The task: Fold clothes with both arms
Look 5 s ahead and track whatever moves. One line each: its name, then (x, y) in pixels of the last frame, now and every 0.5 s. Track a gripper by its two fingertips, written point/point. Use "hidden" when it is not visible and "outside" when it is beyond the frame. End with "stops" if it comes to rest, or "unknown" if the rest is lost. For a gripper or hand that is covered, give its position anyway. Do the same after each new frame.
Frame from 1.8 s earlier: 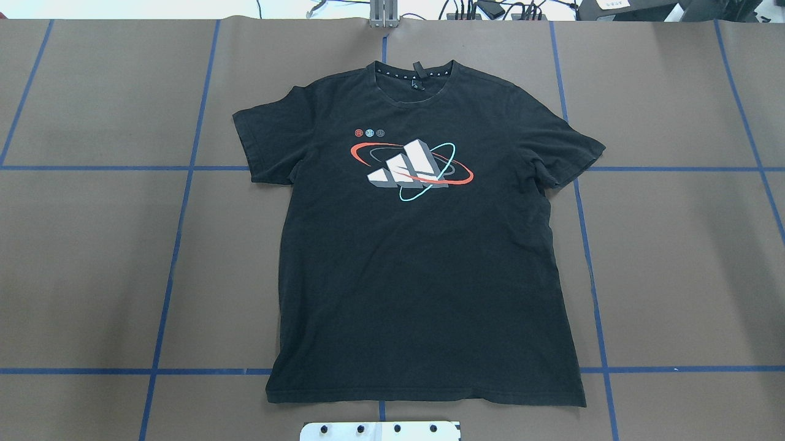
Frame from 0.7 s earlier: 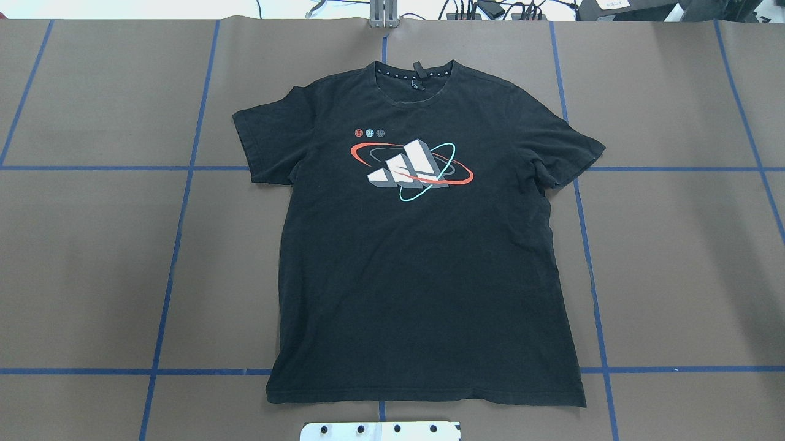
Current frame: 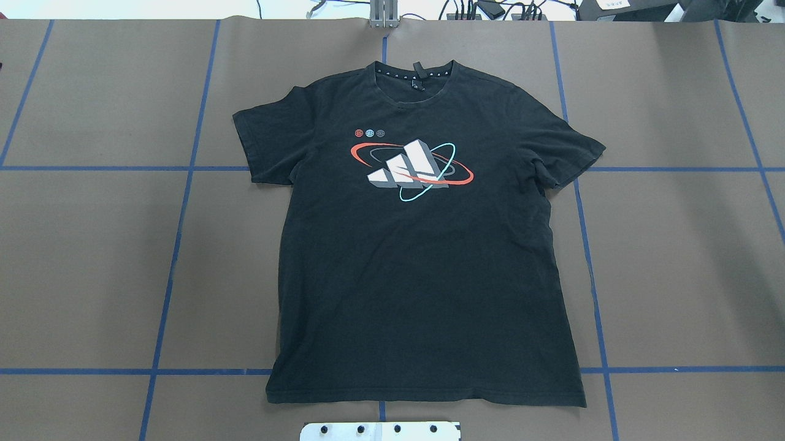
robot's left gripper: outside outside/(33, 41) (14, 29)/(56, 36) (29, 33)/(68, 36) (31, 33)/(70, 34) (33, 31)/(73, 33) (35, 30)/(74, 31) stops
robot's right gripper: outside (732, 100)/(767, 95) (652, 95)/(689, 91) (598, 118)/(634, 113) (580, 138)/(612, 132) (579, 143)/(609, 138) (578, 146)/(603, 142) (579, 147)/(599, 144) (586, 146)/(588, 146) (575, 131)/(576, 131) (539, 114)/(540, 113)

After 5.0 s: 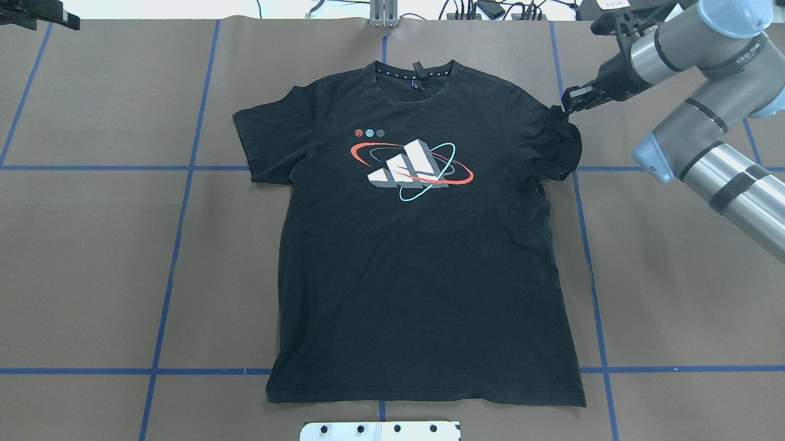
robot's left gripper: (37, 25)/(76, 26) (36, 26)/(76, 27) (36, 27)/(76, 27) (37, 26)/(77, 27) (94, 45)/(132, 44) (181, 78)/(217, 76) (215, 100)/(248, 99) (223, 106)/(252, 106) (224, 107)/(251, 107) (231, 112)/(253, 112) (234, 115)/(253, 115)
robot's right gripper: (539, 114)/(540, 113) (469, 102)/(470, 102) (443, 99)/(443, 99) (430, 96)/(453, 94) (456, 60)/(495, 63) (487, 52)/(525, 57) stops

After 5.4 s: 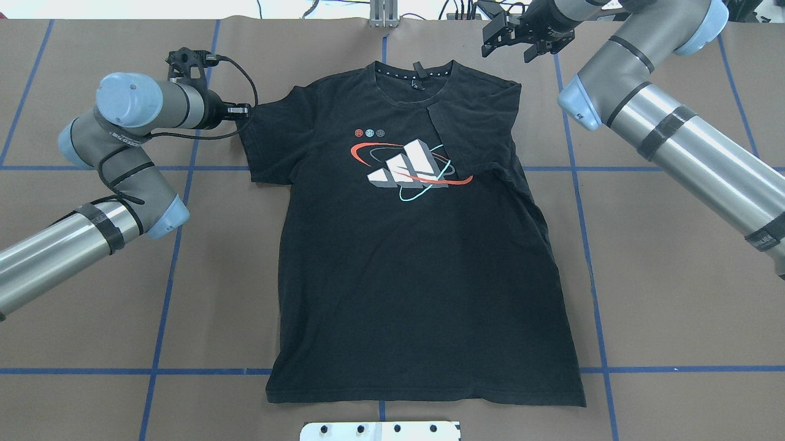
robot's left gripper: (238, 114)/(249, 114) (245, 113)/(246, 113) (257, 104)/(257, 104) (285, 106)/(285, 106) (350, 119)/(350, 119) (371, 108)/(372, 108) (372, 102)/(372, 101) (379, 95)/(379, 95) (377, 92)/(380, 91) (369, 96)/(402, 77) (325, 126)/(360, 107)
robot's right gripper: (484, 54)/(523, 59) (485, 55)/(524, 60) (485, 55)/(524, 60) (486, 56)/(525, 61) (489, 58)/(527, 62) (492, 61)/(531, 65) (493, 61)/(531, 66) (495, 63)/(534, 68) (496, 63)/(534, 68) (494, 67)/(532, 74) (502, 85)/(541, 95)

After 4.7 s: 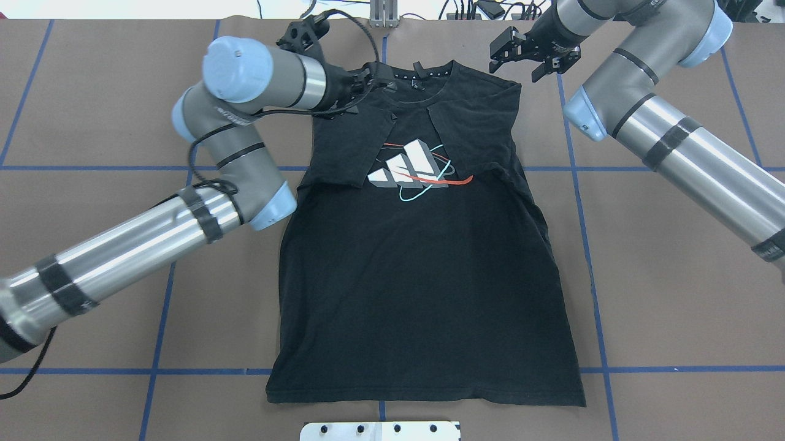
robot's left gripper: (357, 107)/(393, 87) (290, 142)/(326, 122) (213, 185)/(248, 167) (204, 191)/(239, 174) stops
robot's right gripper: (493, 71)/(531, 79) (515, 103)/(554, 114) (537, 155)/(576, 171) (556, 257)/(597, 270) (545, 334)/(589, 342) (547, 375)/(593, 380) (551, 390)/(598, 394) (552, 391)/(591, 396) (558, 390)/(587, 393) (563, 390)/(587, 392) (573, 391)/(574, 391)

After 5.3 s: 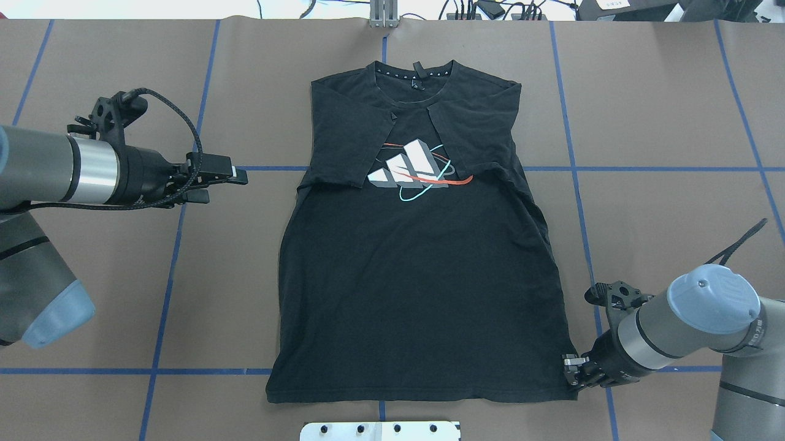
black printed t-shirt: (421, 244) (419, 244) (418, 243) (418, 243) (418, 243) (418, 243) (419, 243) (421, 243) (424, 247) (431, 268) (435, 285)
robot's left gripper: (210, 197)/(245, 180) (230, 268)/(267, 257) (248, 326)/(286, 320) (261, 362)/(299, 357) (272, 379)/(304, 375) (274, 381)/(303, 378) (293, 382)/(300, 381) (300, 389)/(301, 389) (278, 369)/(279, 368) (252, 372)/(253, 372) (247, 401)/(248, 401)
robot's right gripper: (569, 386)/(571, 386) (558, 378)/(559, 378) (551, 370)/(553, 370) (552, 365)/(553, 365) (548, 362)/(549, 362) (549, 359)/(551, 359) (550, 357)/(552, 357) (554, 357)/(556, 357) (594, 375)/(596, 375) (635, 399)/(636, 400) (656, 415)/(657, 415)

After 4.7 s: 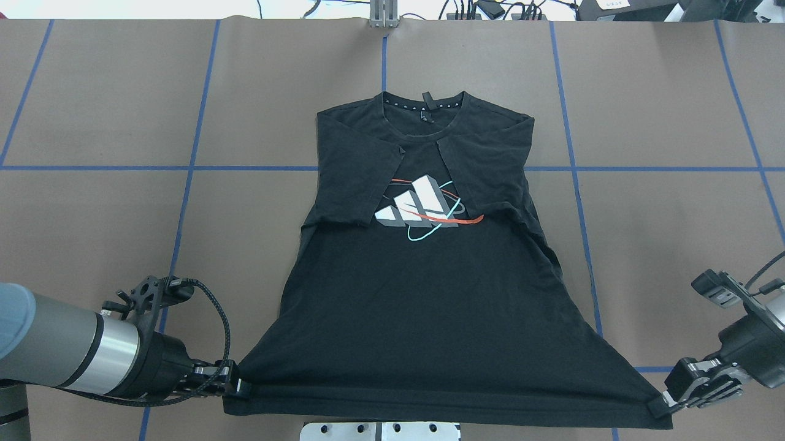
black printed t-shirt: (435, 281) (433, 280) (426, 238) (426, 222) (431, 199) (441, 185) (434, 184) (427, 184) (421, 181) (419, 176) (417, 170)
robot's left gripper: (249, 387)/(249, 387) (245, 399)/(246, 399) (257, 327)/(258, 327) (268, 253)/(269, 252) (274, 191)/(274, 191) (291, 168)/(292, 167) (303, 144)/(303, 143) (301, 117)/(301, 117) (306, 104)/(306, 104) (299, 106)/(300, 105) (287, 105)/(288, 105)
robot's right gripper: (650, 411)/(651, 412) (648, 399)/(648, 399) (619, 298)/(620, 298) (612, 210)/(613, 211) (612, 135)/(613, 136) (602, 110)/(603, 111) (573, 117)/(574, 118) (560, 108)/(561, 109) (541, 112)/(542, 113) (540, 113)/(541, 114) (560, 111)/(560, 112)

